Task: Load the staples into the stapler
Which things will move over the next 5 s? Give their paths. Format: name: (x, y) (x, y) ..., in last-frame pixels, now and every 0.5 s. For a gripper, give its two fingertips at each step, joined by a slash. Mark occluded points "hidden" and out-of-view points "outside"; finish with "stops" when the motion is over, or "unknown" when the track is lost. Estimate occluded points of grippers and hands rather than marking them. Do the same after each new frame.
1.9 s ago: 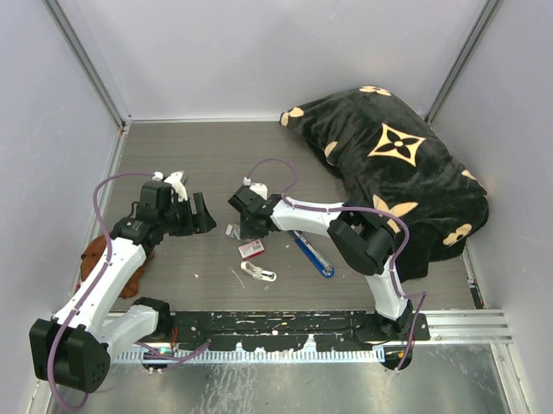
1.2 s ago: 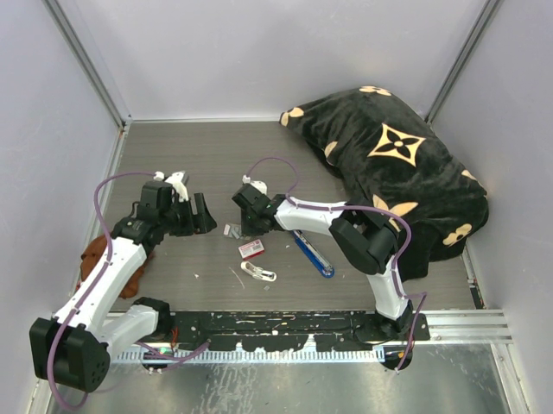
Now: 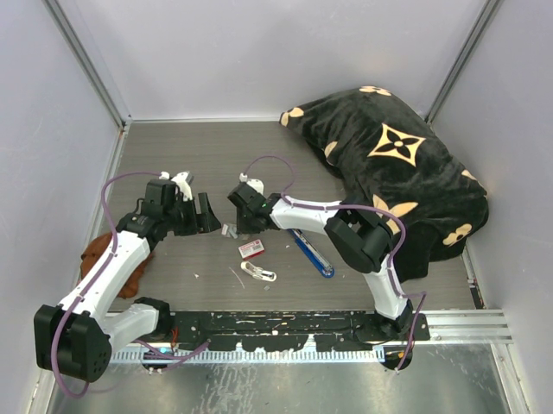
robot's left gripper: (200, 227)/(220, 224) (200, 227)/(220, 224) (200, 227)/(220, 224) (202, 226)/(222, 223) (202, 226)/(222, 223) (202, 225)/(222, 223) (202, 225)/(222, 223) (202, 225)/(222, 222) (219, 237)/(238, 234) (228, 246)/(244, 244) (233, 227)/(244, 246)
robot's right gripper: (239, 232)/(244, 232) (247, 230)/(247, 230) (254, 224)/(254, 225) (246, 228)/(251, 228) (248, 232)/(255, 231) (247, 232)/(255, 232) (248, 228)/(253, 228) (249, 226)/(252, 225) (243, 215)/(247, 214) (257, 227)/(261, 227) (257, 240)/(259, 241)

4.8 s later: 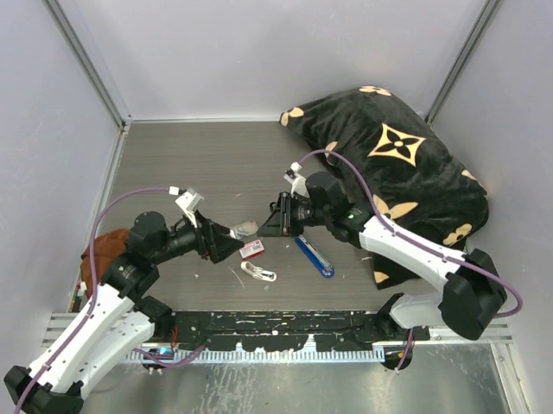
robot's left gripper: (231, 231)/(244, 242) (245, 232)/(250, 257) (244, 230)/(251, 249) (220, 224)/(234, 236) stops
robot's right gripper: (258, 234)/(261, 234) (260, 251)/(261, 252) (259, 250)/(261, 251) (275, 242)/(279, 242) (251, 234)/(254, 233) (242, 232)/(258, 227) (245, 232)/(255, 229) (250, 239)/(259, 235) (237, 227)/(247, 224) (242, 229)/(247, 228) (245, 229)/(245, 229)

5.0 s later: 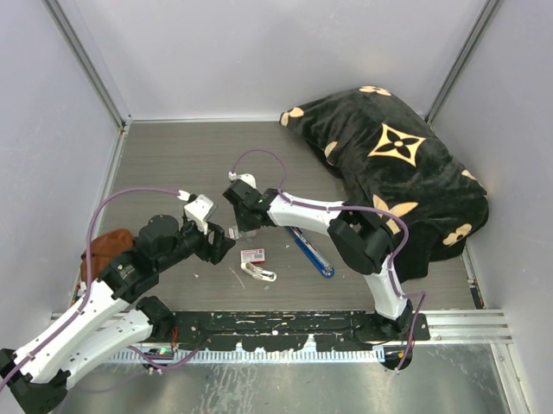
robot's left gripper: (218, 226)/(235, 240) (217, 224)/(235, 242) (236, 236)/(242, 257) (263, 259)/(262, 275) (263, 260)/(262, 269) (263, 264)/(262, 267) (263, 266)/(263, 269) (258, 279)/(258, 282) (261, 280)/(261, 282) (261, 289)/(261, 290) (260, 289)/(260, 291)
robot's right gripper: (244, 227)/(244, 227) (245, 218)/(245, 218) (262, 239)/(263, 239) (263, 261)/(263, 261) (261, 264)/(261, 264) (261, 264)/(261, 264) (261, 263)/(267, 265) (276, 243)/(286, 242) (266, 282)/(272, 274) (261, 288)/(264, 282) (263, 292)/(264, 288)

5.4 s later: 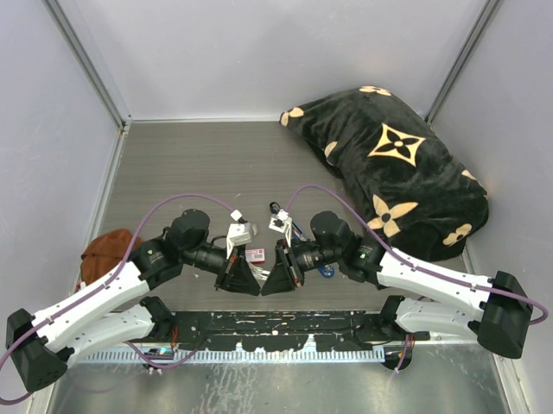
robot's left gripper: (260, 290)/(260, 291) (259, 291)/(259, 292) (256, 272)/(257, 292) (236, 263)/(250, 263) (236, 269)/(252, 266) (237, 264)/(250, 262) (238, 263)/(251, 261) (240, 264)/(251, 263) (240, 267)/(251, 266) (243, 267)/(251, 267) (245, 267)/(251, 267)
robot's right gripper: (261, 292)/(262, 288) (261, 292)/(261, 291) (263, 290)/(263, 289) (278, 289)/(279, 288) (273, 284)/(274, 284) (265, 276)/(266, 276) stops

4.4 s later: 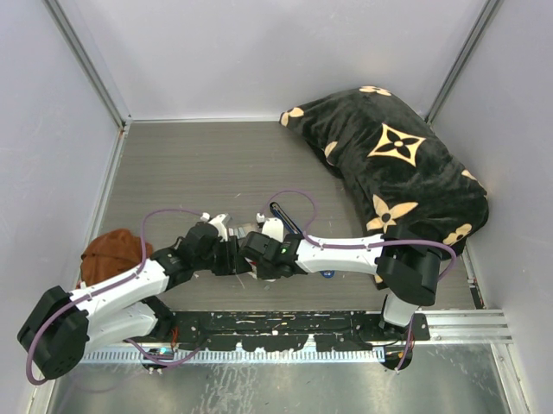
robot's right gripper: (263, 273)/(264, 273) (263, 273)/(264, 273) (263, 273)/(264, 273) (263, 274)/(268, 274) (260, 270)/(269, 269) (258, 266)/(273, 264) (271, 270)/(289, 268) (270, 267)/(289, 265) (266, 272)/(284, 269) stops

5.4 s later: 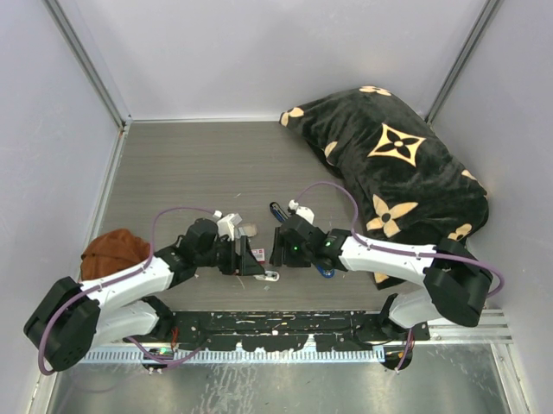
robot's left gripper: (251, 269)/(264, 270) (253, 268)/(266, 269) (256, 269)/(268, 270) (263, 271)/(274, 272) (257, 259)/(270, 261) (249, 260)/(262, 265) (262, 264)/(271, 279) (264, 273)/(270, 285) (267, 275)/(270, 283) stops
robot's right gripper: (271, 261)/(289, 261) (276, 269)/(289, 270) (274, 272)/(280, 273) (273, 272)/(277, 273) (276, 267)/(287, 269) (280, 260)/(298, 263) (289, 244)/(305, 250) (292, 247)/(308, 253) (284, 253)/(302, 258) (273, 263)/(289, 269) (271, 273)/(277, 276)

